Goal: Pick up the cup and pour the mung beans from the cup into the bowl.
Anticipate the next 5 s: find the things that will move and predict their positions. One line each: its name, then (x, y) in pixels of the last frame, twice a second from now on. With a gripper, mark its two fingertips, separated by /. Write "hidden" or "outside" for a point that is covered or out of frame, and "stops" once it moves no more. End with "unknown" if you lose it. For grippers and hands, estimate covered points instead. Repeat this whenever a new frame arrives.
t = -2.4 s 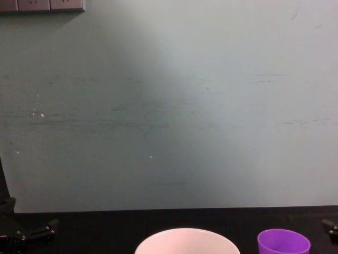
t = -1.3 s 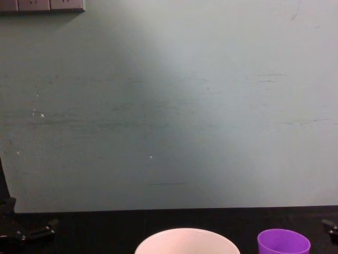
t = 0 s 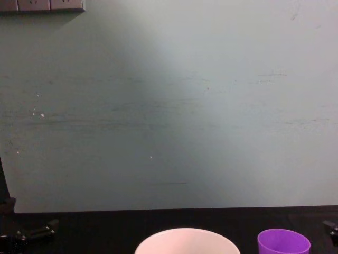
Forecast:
purple plastic cup: (283, 251) (283, 251) (283, 251) (283, 251) (283, 251) (283, 251) (280, 250) (278, 250) (280, 251) (281, 251) (284, 239)
right gripper: (324, 225)/(337, 214) (327, 241)/(337, 229) outside outside outside (261, 253)/(299, 243) (258, 253)/(294, 242) (256, 253)/(292, 240) (257, 253)/(294, 240) (257, 253)/(294, 242) (258, 237)/(296, 225)

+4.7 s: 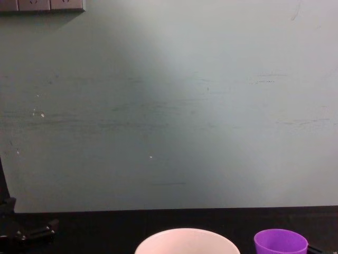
purple plastic cup: (280, 251) (287, 231) (288, 204) (288, 194) stops
right gripper: (256, 253)/(293, 243) (259, 226)/(298, 213) (258, 196)/(300, 185) (258, 184)/(300, 174) stops

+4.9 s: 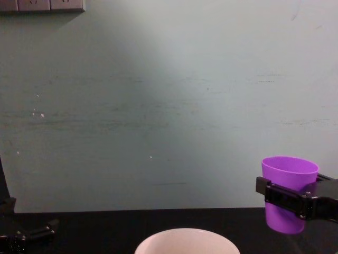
purple plastic cup: (288, 195) (288, 195) (288, 195) (281, 194) (274, 193) (259, 196) (242, 201) (224, 205) (220, 211) (213, 214) (208, 214)
right gripper: (258, 185)/(300, 175) (258, 185)/(300, 175) (258, 185)/(300, 175) (251, 190)/(293, 173) (244, 195)/(286, 171) (235, 206)/(265, 173) (225, 218)/(241, 176) (215, 230)/(218, 179) (209, 236)/(206, 185) (208, 238)/(195, 189) (208, 238)/(189, 191)

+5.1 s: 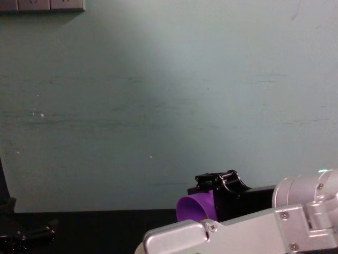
purple plastic cup: (208, 214) (207, 215) (207, 215) (207, 214) (206, 214) (207, 215) (208, 215) (208, 215) (207, 213) (205, 207) (202, 202)
mung beans: (205, 221) (204, 223) (204, 226) (203, 226) (201, 231) (201, 236) (202, 237) (205, 236) hidden hidden hidden
right gripper: (208, 238)/(189, 192) (209, 238)/(188, 193) (210, 238)/(188, 193) (210, 237)/(188, 192) (210, 237)/(186, 194) (213, 237)/(186, 195) (214, 238)/(186, 196) (215, 238)/(186, 197) (216, 237)/(182, 197) (214, 234)/(177, 194) (212, 222)/(190, 174)

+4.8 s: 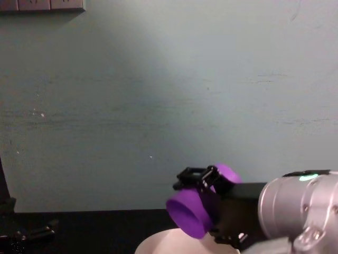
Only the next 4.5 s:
purple plastic cup: (202, 202) hidden hidden (279, 196) (282, 234) (281, 243) (282, 247) stops
right gripper: (209, 230)/(174, 187) (220, 205)/(222, 148) (235, 197)/(257, 162) (250, 189)/(292, 176) (254, 228)/(295, 216) (253, 237)/(293, 224) (255, 224)/(295, 212) (275, 183)/(315, 173) (311, 195)/(335, 186) (318, 214)/(337, 204)

